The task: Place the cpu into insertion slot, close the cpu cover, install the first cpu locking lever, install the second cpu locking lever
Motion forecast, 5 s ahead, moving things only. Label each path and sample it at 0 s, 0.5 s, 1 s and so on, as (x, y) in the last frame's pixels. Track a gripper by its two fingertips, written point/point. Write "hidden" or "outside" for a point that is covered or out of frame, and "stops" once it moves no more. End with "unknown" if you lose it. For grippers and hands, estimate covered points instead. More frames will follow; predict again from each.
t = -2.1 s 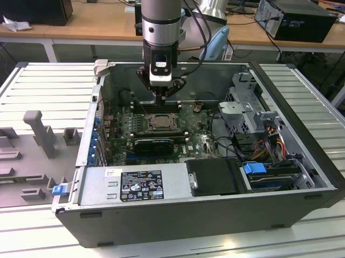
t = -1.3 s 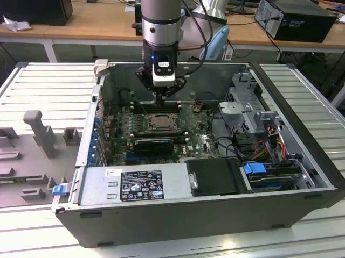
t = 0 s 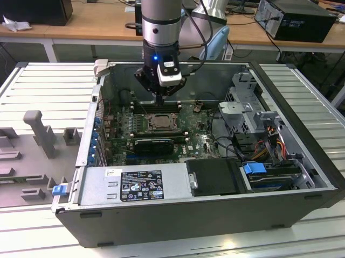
gripper: (160, 105)/(160, 105) (160, 105)/(160, 105) (160, 105)/(160, 105) (160, 105)/(160, 105) (160, 105)/(160, 105) (160, 105)/(159, 105) (160, 105)/(159, 105) (159, 105)/(159, 105) (157, 105)/(157, 105) (149, 106)/(149, 106) (136, 106)/(136, 106)

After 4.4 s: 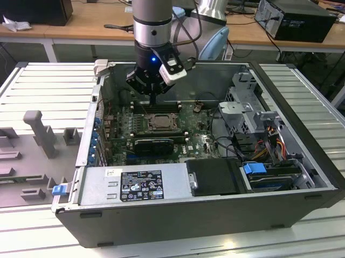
gripper: (151, 106)/(151, 106) (139, 107)/(139, 107) (132, 105)/(132, 105) (133, 103)/(133, 103) (136, 103)/(135, 103) (138, 103)/(138, 103) (140, 103)/(140, 103) (141, 103)/(141, 103) (142, 103)/(142, 103) stops

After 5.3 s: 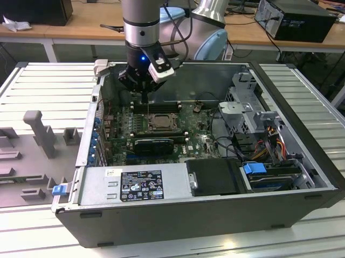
metal CPU locking lever: (148, 108) (155, 109) (159, 109) (159, 109) (159, 109) (159, 110) stops
gripper: (145, 103)/(145, 103) (146, 103)/(145, 103) (147, 103)/(147, 103) (148, 103)/(148, 103) (151, 103)/(151, 103) (155, 103)/(154, 103) (158, 105)/(158, 105) (162, 106)/(161, 106) (163, 108)/(163, 108) stops

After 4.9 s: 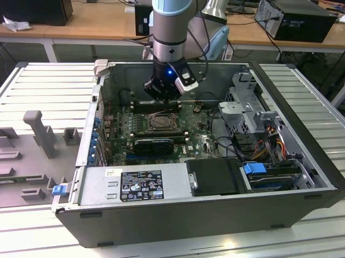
gripper: (165, 109)/(165, 109) (166, 110)/(166, 110) (167, 111)/(166, 111) (167, 112)/(166, 112) (167, 113)/(166, 113) (167, 112)/(166, 112) (167, 108)/(167, 108) (167, 109)/(167, 109) (167, 110)/(167, 110) (168, 104)/(168, 104) (168, 102)/(168, 102)

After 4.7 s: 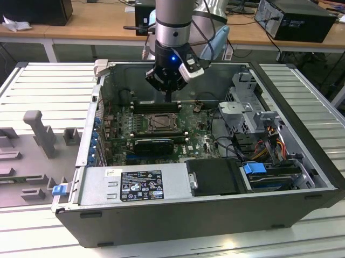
gripper: (168, 102)/(168, 102) (168, 104)/(168, 104) (169, 114)/(168, 114) (169, 122)/(168, 122) (163, 124)/(162, 124) (157, 126)/(157, 126) (156, 127)/(155, 127) (155, 130)/(155, 130) (153, 131)/(153, 131) stops

